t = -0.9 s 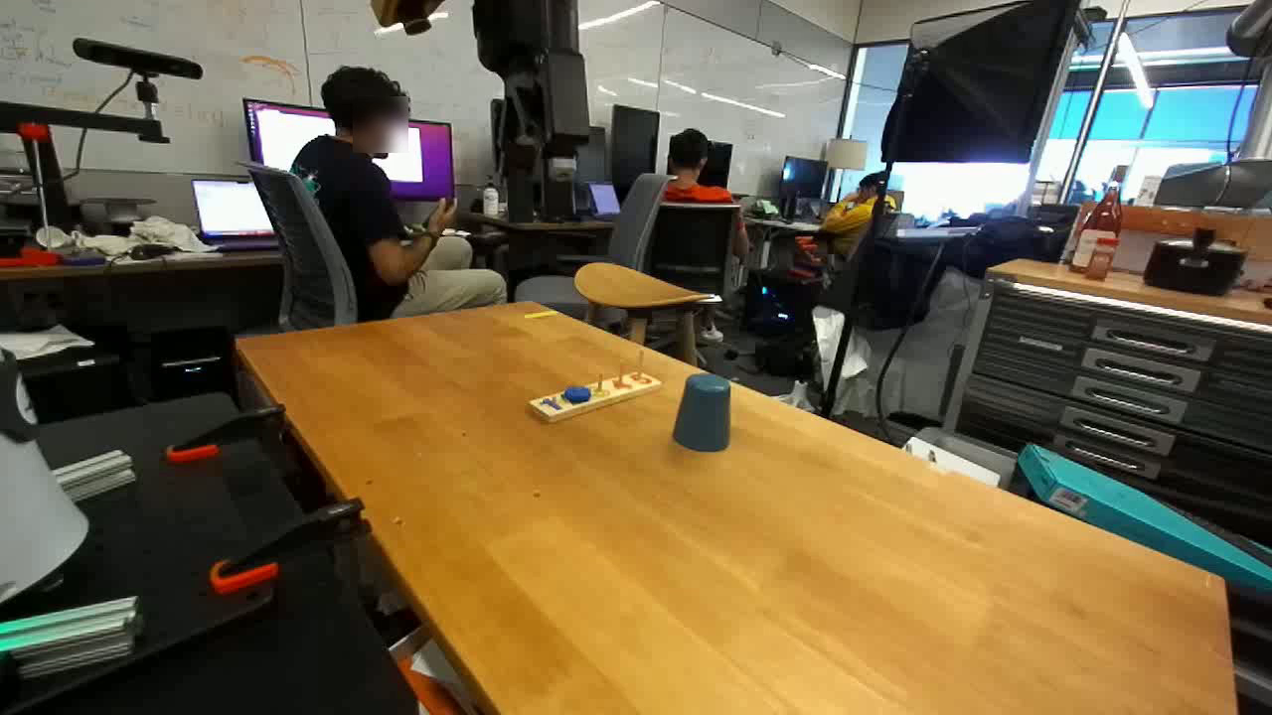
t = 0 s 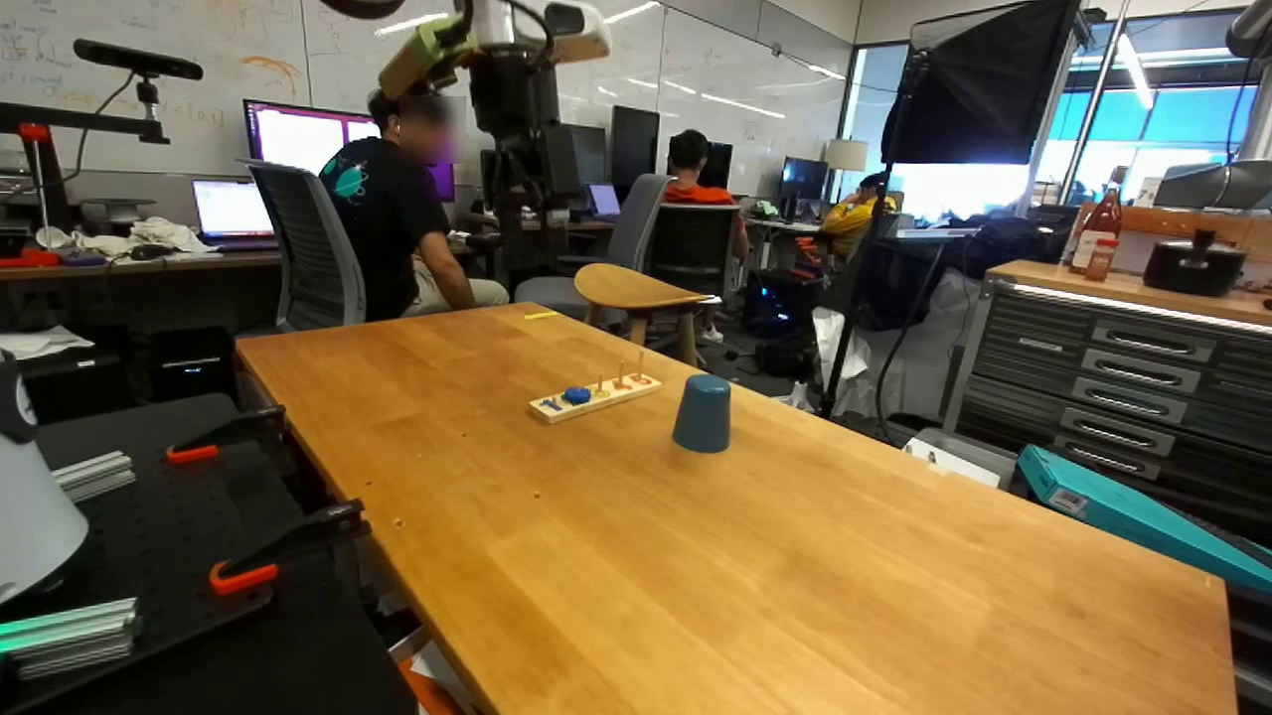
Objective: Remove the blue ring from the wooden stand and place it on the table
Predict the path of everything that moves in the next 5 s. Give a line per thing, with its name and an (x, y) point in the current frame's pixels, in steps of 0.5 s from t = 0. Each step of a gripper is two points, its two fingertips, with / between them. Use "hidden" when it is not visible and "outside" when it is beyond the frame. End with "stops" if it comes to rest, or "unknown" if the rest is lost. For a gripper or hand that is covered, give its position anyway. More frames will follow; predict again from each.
gripper: (556, 258)/(516, 258) (539, 340)/(506, 331) (579, 374)/(550, 362) (598, 382)/(571, 368) (599, 386)/(573, 372) (591, 395)/(563, 381) (581, 405)/(558, 393) (584, 404)/(557, 389) (580, 398)/(552, 381) (583, 390)/(554, 371) (591, 395)/(562, 376)

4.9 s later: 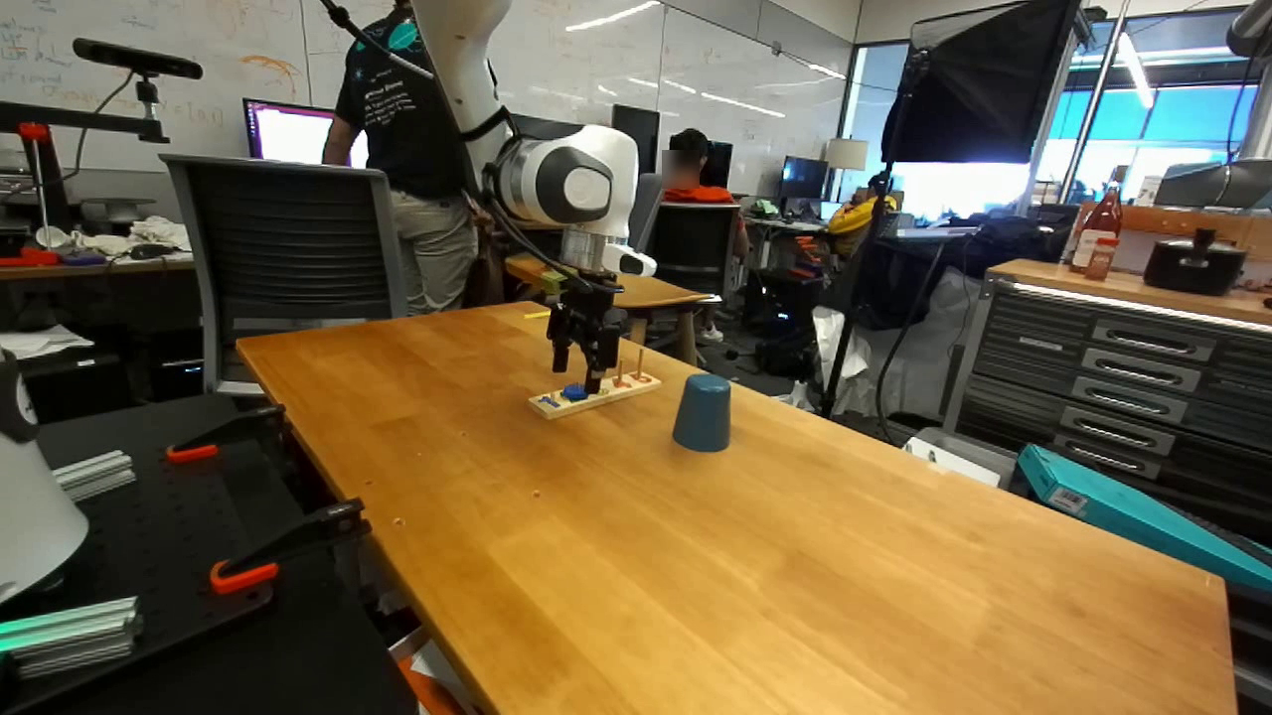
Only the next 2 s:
blue ring: (574, 393) (573, 393) (589, 395) (607, 397) (622, 399)
gripper: (591, 393)/(560, 373) (581, 400)/(565, 389) (582, 395)/(568, 385) (610, 360)/(595, 351) (629, 416)/(615, 406)

